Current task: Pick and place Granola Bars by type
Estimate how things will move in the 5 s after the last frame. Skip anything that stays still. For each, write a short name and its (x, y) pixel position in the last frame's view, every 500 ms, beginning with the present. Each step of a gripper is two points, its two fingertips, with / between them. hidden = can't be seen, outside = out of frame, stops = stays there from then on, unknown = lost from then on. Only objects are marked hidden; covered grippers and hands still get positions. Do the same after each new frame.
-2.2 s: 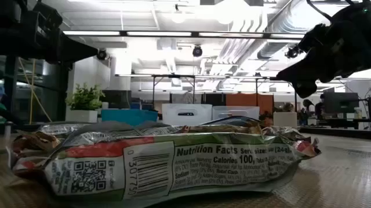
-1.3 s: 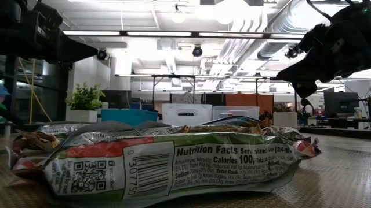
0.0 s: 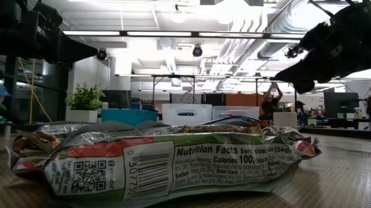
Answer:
robot's right gripper: (275, 77)/(275, 77) (272, 79)/(272, 79) (269, 64)/(269, 64) (270, 32)/(270, 32) outside outside outside outside outside outside outside

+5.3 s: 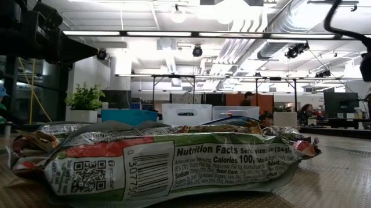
brown granola bar: hidden hidden hidden hidden hidden hidden hidden hidden hidden (215, 56) (238, 92)
robot's right gripper: outside outside outside outside outside outside outside (250, 28)/(255, 31) (191, 13)/(193, 14) (207, 53)/(209, 53) (236, 94)/(238, 94)

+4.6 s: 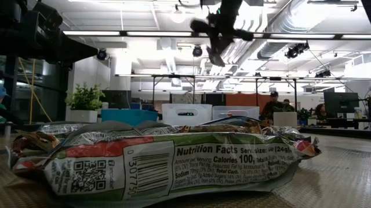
brown granola bar: (215, 56) (239, 96) (241, 111) hidden hidden hidden hidden hidden hidden hidden hidden
robot's right gripper: (213, 61)/(215, 61) (237, 102)/(238, 102) (235, 110)/(239, 110) (225, 100)/(232, 101) (215, 45)/(219, 52) (265, 64)/(260, 66) (283, 89)/(267, 88) (298, 115)/(279, 113) (301, 126)/(281, 123) (313, 141)/(290, 138) (304, 148)/(283, 144)

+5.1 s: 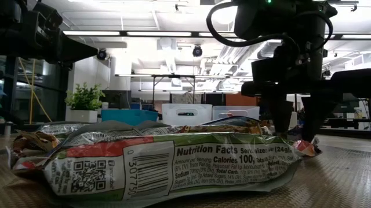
silver granola bar: (292, 136) (282, 125) (224, 67) (174, 20) (145, 32) (138, 57) (137, 83) (135, 109) hidden hidden hidden
robot's right gripper: (302, 148)/(283, 144) (290, 137)/(283, 135) (217, 65)/(215, 66) outside (146, 17)/(148, 20) (128, 64)/(131, 67) (134, 90)/(136, 93) (138, 97)/(140, 100) (134, 93)/(141, 100) (134, 70)/(142, 78) (141, 25)/(147, 34)

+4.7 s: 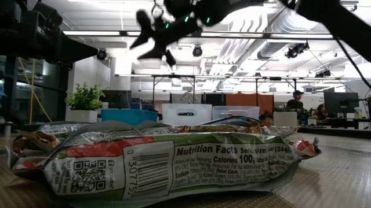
green and red granola bar: (270, 133) (270, 133) (270, 133) (270, 133) (270, 133) (271, 133) (278, 134) (282, 134) (246, 126) (183, 103) (144, 68)
robot's right gripper: (130, 47)/(137, 55) (166, 29)/(169, 36) (227, 67)/(224, 70) (274, 103)/(264, 107) (267, 118)/(255, 121) (273, 139)/(261, 140) (264, 144)/(255, 144) (258, 145)/(254, 144) (238, 137)/(236, 138) (176, 95)/(178, 99) (136, 44)/(138, 47)

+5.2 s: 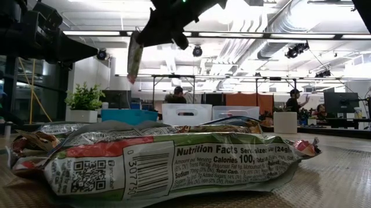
green and red granola bar: (134, 57) (170, 79) (191, 98) (196, 107) hidden hidden hidden hidden hidden hidden hidden
robot's right gripper: (138, 42)/(140, 44) (172, 63)/(175, 64) (192, 85)/(195, 87) (197, 94)/(200, 95) (193, 102)/(198, 103) (185, 96)/(194, 100) (181, 73)/(188, 77) (182, 30)/(187, 40) (181, 4)/(187, 17) (194, 18)/(199, 30) (224, 32)/(223, 41)

